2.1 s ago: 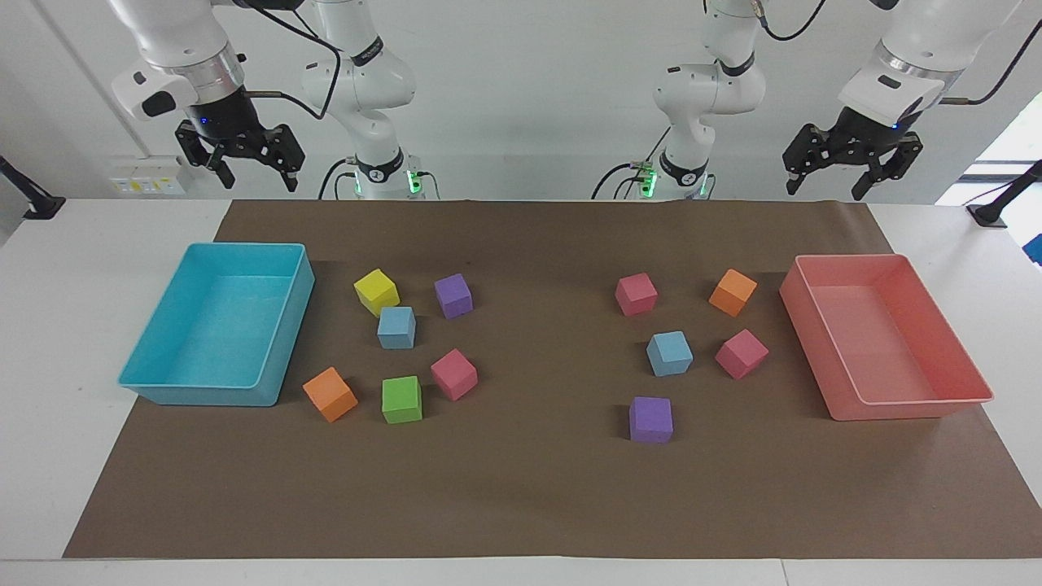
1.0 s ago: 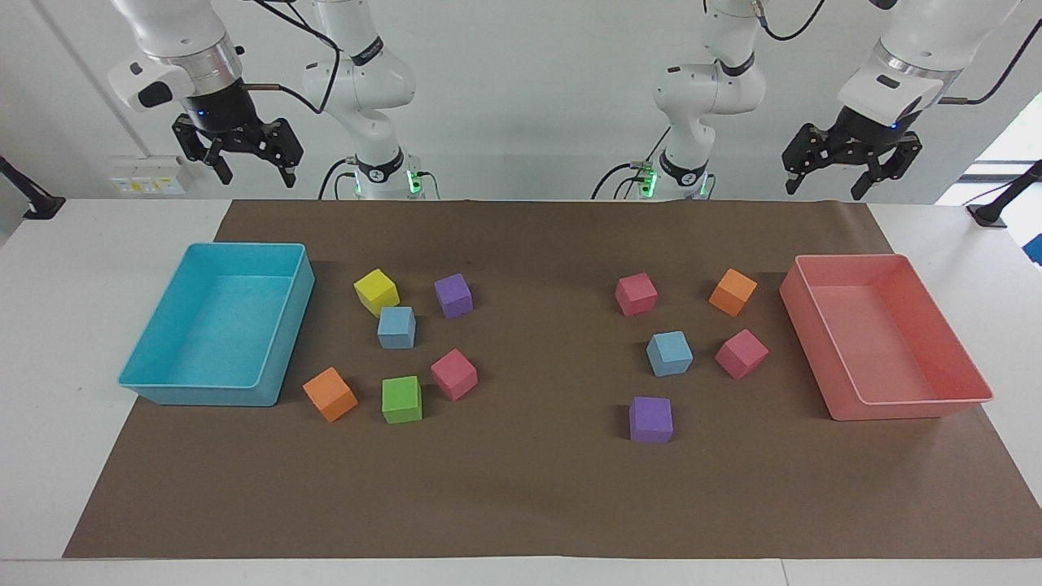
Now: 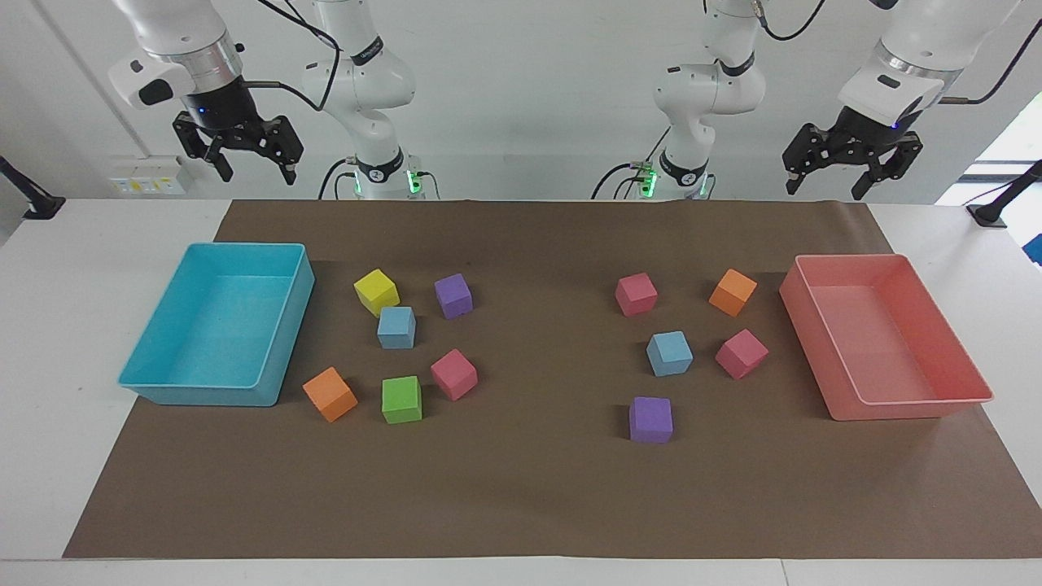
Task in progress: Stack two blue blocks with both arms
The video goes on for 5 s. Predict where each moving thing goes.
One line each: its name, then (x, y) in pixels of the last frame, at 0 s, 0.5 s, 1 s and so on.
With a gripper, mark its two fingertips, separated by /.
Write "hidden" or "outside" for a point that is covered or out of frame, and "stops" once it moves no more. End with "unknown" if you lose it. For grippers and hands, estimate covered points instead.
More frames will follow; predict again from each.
robot's right gripper: (230, 177)/(289, 180) (232, 178)/(291, 181) (250, 196)/(308, 198) (297, 250)/(352, 248) (332, 297)/(382, 294) (358, 314)/(404, 313) (369, 324)/(412, 323) (378, 323)/(420, 321) stops

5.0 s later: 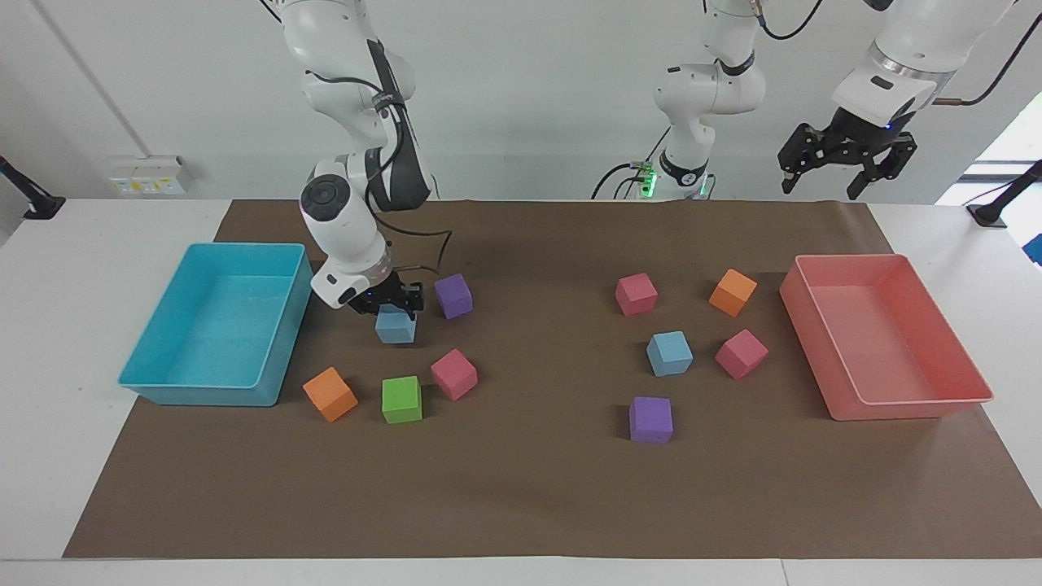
blue block: (396, 322) (396, 299) (441, 296) (506, 311) (539, 324) (546, 329) stops
robot's left gripper: (791, 189)/(852, 194) (791, 189)/(852, 194) (790, 189)/(851, 194) (790, 189)/(851, 193) (790, 189)/(851, 193) (790, 189)/(851, 194) (792, 192)/(854, 197) (792, 193)/(854, 197) (792, 193)/(854, 198) (794, 195)/(856, 200) (789, 210)/(851, 215)
robot's right gripper: (384, 319)/(411, 318) (381, 293)/(410, 291) (430, 291)/(459, 291) (497, 307)/(526, 309) (529, 321)/(557, 322) (532, 326)/(560, 325) (529, 331)/(556, 329) (529, 332)/(557, 330) (528, 333)/(555, 332) (523, 329)/(566, 327) (527, 321)/(572, 319)

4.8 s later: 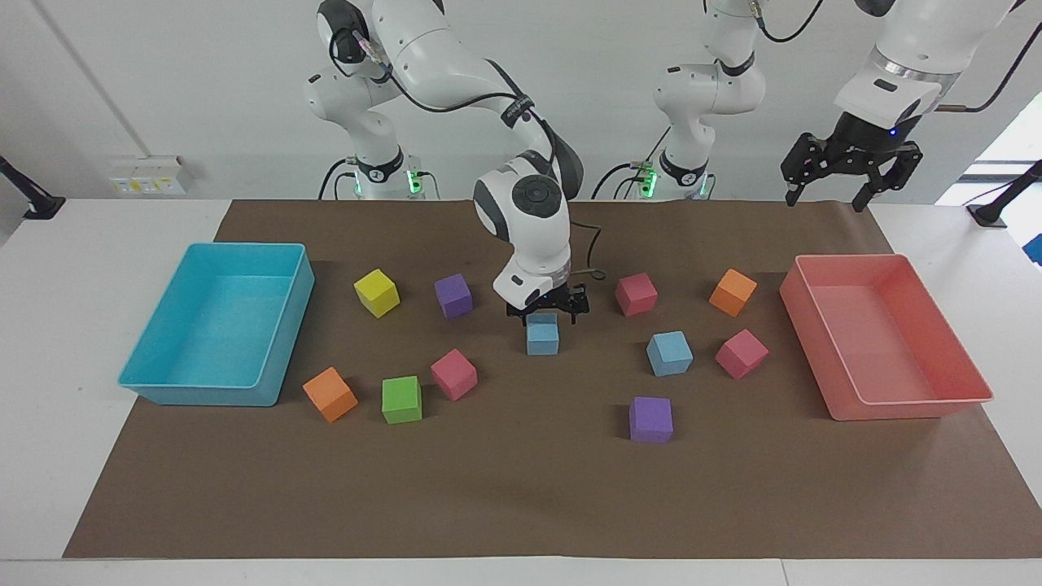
blue block: (669, 353) (669, 353) (669, 353) (669, 353) (669, 353) (669, 353) (669, 353) (670, 353) (671, 354) (652, 348) (604, 330)
robot's left gripper: (795, 201)/(857, 206) (757, 232)/(817, 237) (726, 284)/(780, 287) (693, 318)/(742, 317) (662, 348)/(707, 345) (651, 351)/(694, 348) (647, 356)/(690, 352) (655, 360)/(685, 358) (658, 361)/(684, 359) (646, 353)/(674, 351) (587, 335)/(617, 335)
robot's right gripper: (526, 325)/(570, 323) (513, 323)/(560, 322) (489, 331)/(531, 330) (491, 334)/(496, 333) (499, 327)/(499, 327) (501, 328)/(501, 328) stops

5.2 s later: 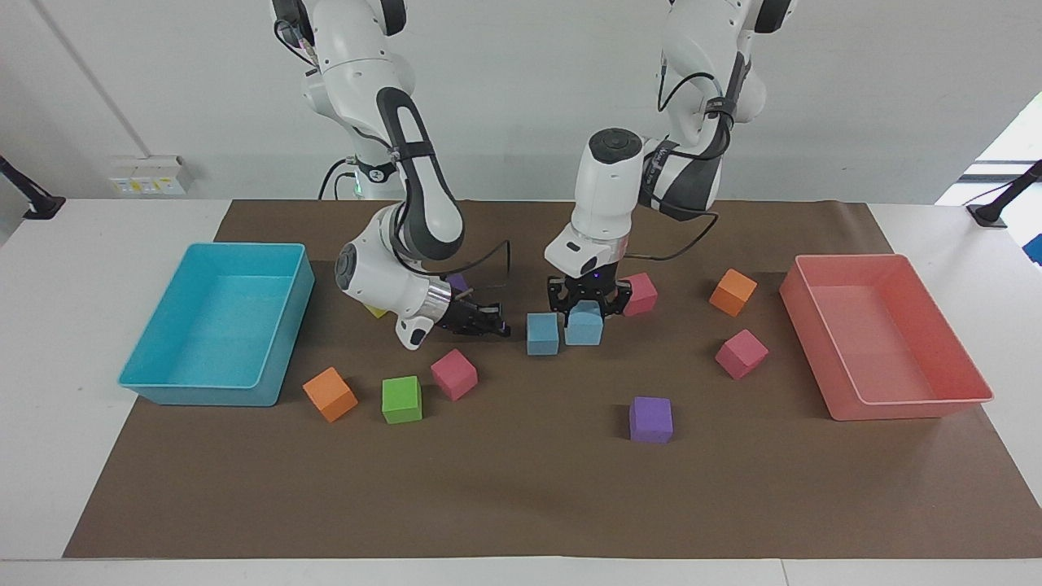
blue block: (583, 322) (553, 319) (542, 317) stops
robot's left gripper: (567, 326)/(597, 327) (539, 321)/(568, 323) (526, 320)/(554, 322) (528, 321)/(556, 323) (529, 321)/(556, 323) (529, 321)/(557, 323) (529, 322)/(557, 323) (529, 322)/(557, 323) (521, 319)/(567, 320) (535, 313)/(581, 313) (578, 296)/(627, 294)

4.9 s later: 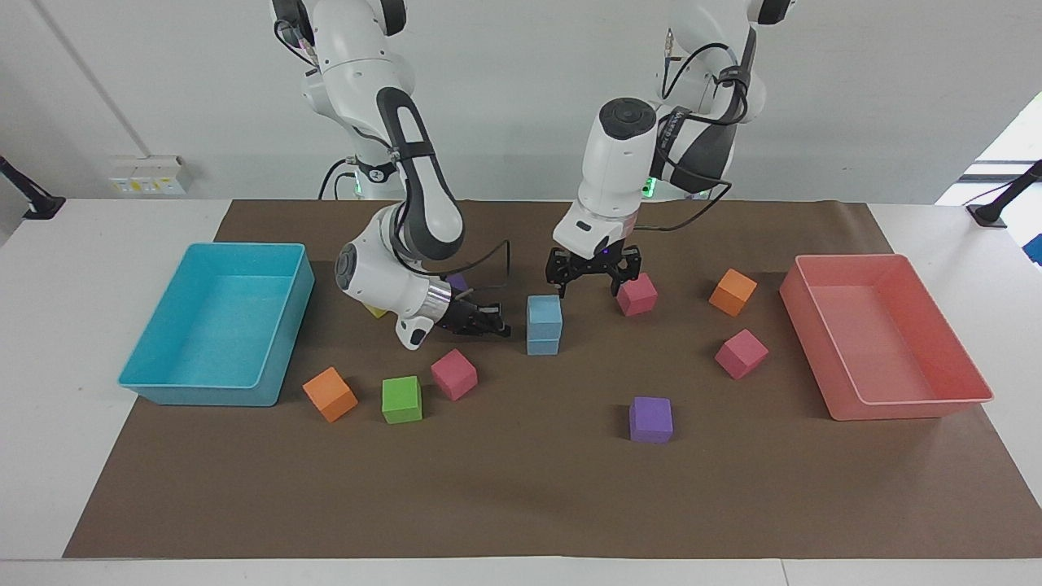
robot's left gripper: (565, 296)/(614, 294) (658, 301)/(709, 301) (767, 254)/(826, 256) (793, 205)/(852, 208) (799, 194)/(858, 197) stops
robot's right gripper: (507, 334)/(507, 334) (507, 334)/(507, 334) (507, 334)/(507, 334) (507, 335)/(507, 335) (490, 333)/(502, 329) (433, 329)/(473, 317) (371, 320)/(419, 311) (319, 299)/(374, 296) (266, 257)/(324, 258) (232, 213)/(291, 217) (221, 187)/(279, 191)

